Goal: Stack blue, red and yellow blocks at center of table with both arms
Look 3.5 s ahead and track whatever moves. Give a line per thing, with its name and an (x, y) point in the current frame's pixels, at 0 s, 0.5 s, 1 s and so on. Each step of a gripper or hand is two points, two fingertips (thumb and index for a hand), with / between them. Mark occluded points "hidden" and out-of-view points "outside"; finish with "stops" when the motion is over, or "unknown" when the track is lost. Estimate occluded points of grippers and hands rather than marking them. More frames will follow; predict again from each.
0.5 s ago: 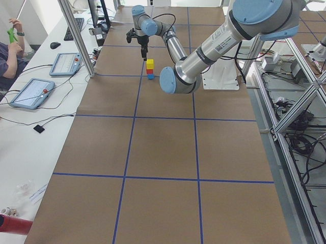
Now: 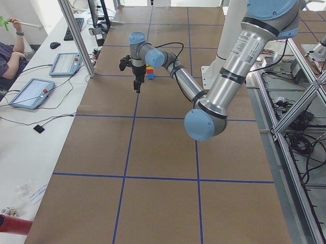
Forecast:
human hand on the left: (23, 55)/(27, 59) (17, 49)/(21, 51) (10, 44)/(15, 43) (17, 50)/(21, 52) (25, 56)/(28, 60) stops
robot's left gripper: (138, 95)/(142, 85) (132, 131)/(137, 118) (135, 162)/(138, 147) (131, 176)/(136, 159) stops
robot's right gripper: (152, 7)/(152, 3) (156, 7)/(156, 3) (159, 6)/(160, 3) (161, 4)/(162, 1) stops

